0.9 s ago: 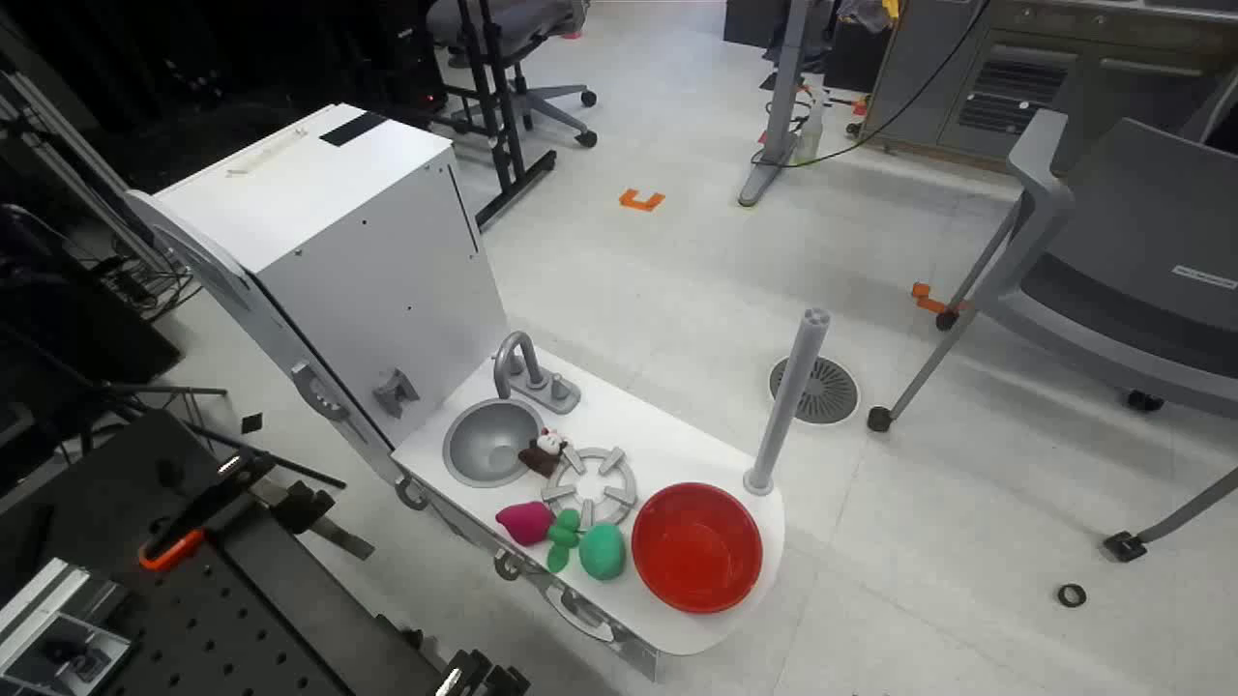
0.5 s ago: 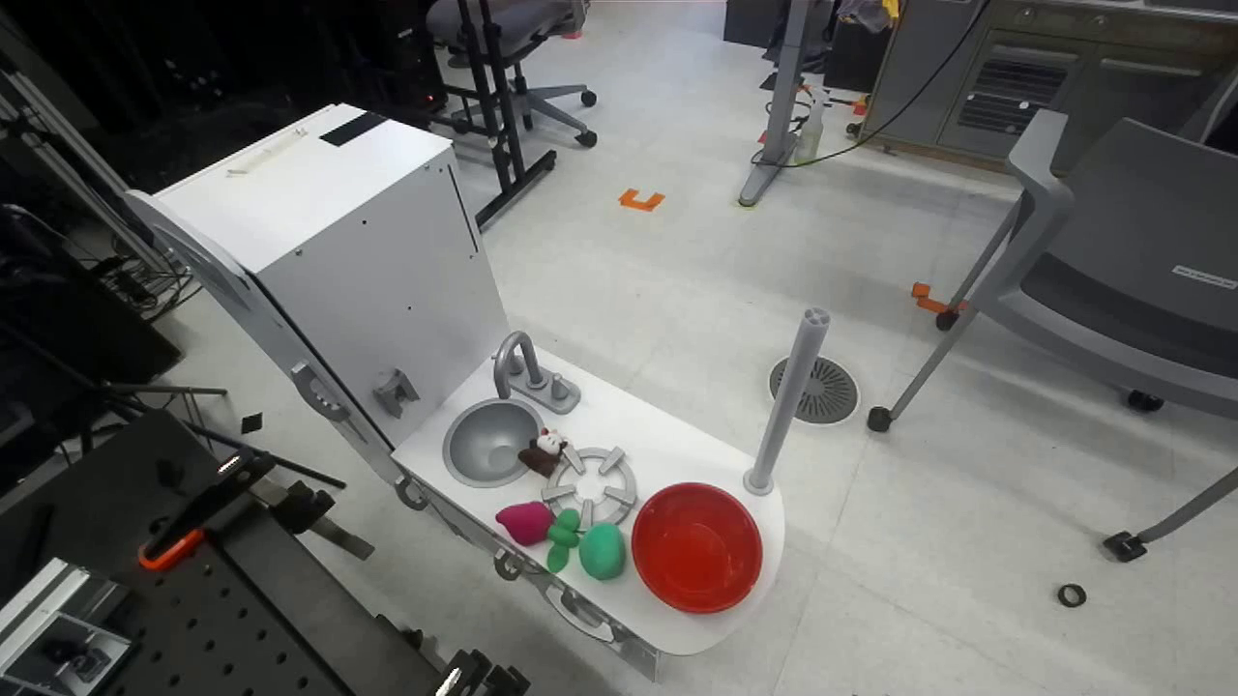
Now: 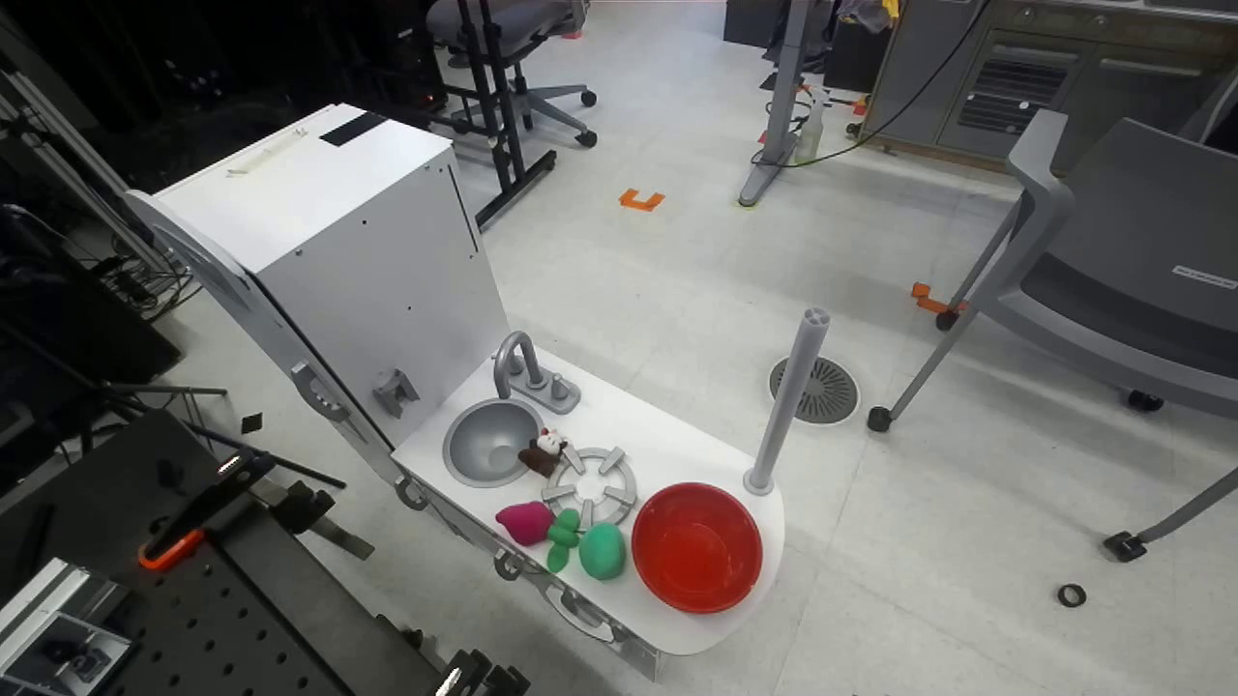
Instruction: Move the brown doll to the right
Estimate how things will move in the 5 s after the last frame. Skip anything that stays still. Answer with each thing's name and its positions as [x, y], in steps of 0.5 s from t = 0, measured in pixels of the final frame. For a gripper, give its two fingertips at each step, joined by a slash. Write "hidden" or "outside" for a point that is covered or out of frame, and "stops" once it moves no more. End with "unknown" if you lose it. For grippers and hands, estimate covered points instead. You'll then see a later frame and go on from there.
brown plush doll: [544, 454] [544, 454] [544, 454] [544, 454] [544, 454] [544, 454] [544, 454] [546, 453] [555, 449] [565, 444] [605, 439]
gripper: outside [72, 292]/outside [377, 370]/[321, 309] [498, 435]/[459, 383] [542, 462]/[507, 420] [543, 479]/[510, 443] [548, 477]/[524, 455] [537, 465]/[533, 460] [542, 452]/[539, 450] [557, 454]/[555, 451] [597, 425]/[595, 422]

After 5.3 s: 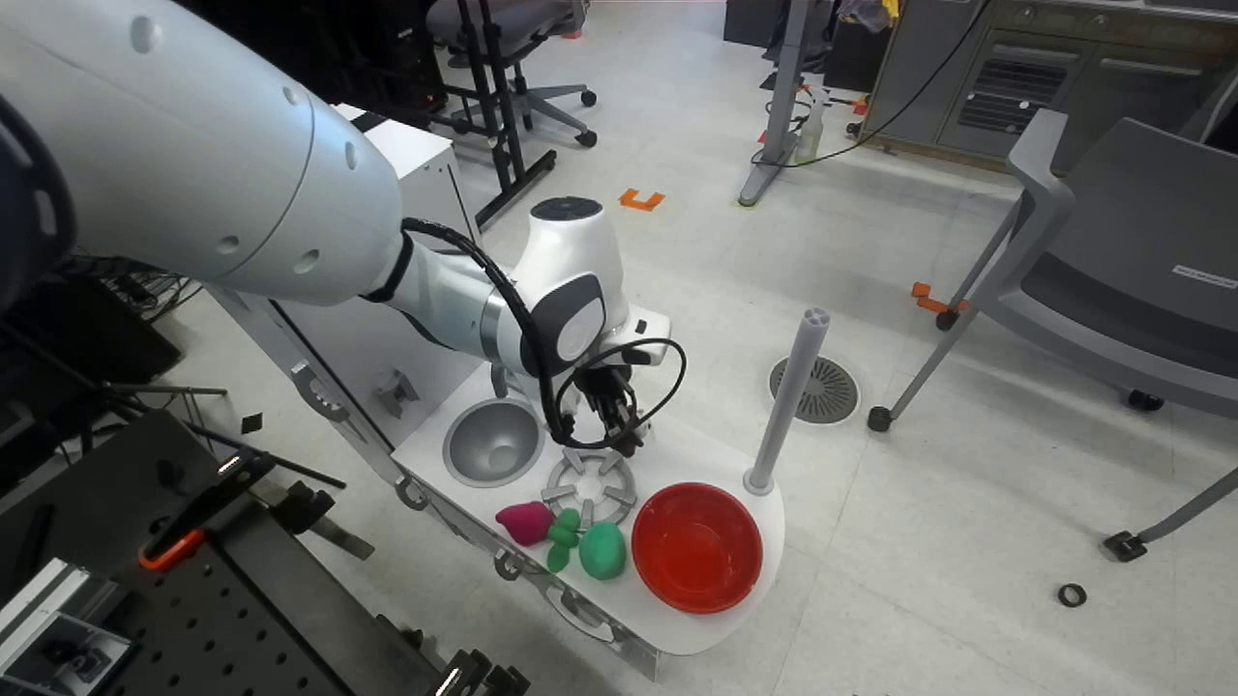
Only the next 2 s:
brown plush doll: [631, 437] [633, 477] [609, 486] [589, 483] [588, 483]
gripper: [617, 440]/[614, 437] [623, 480]/[621, 477] [592, 492]/[591, 489] [580, 499]/[574, 482] [553, 494]/[531, 455]

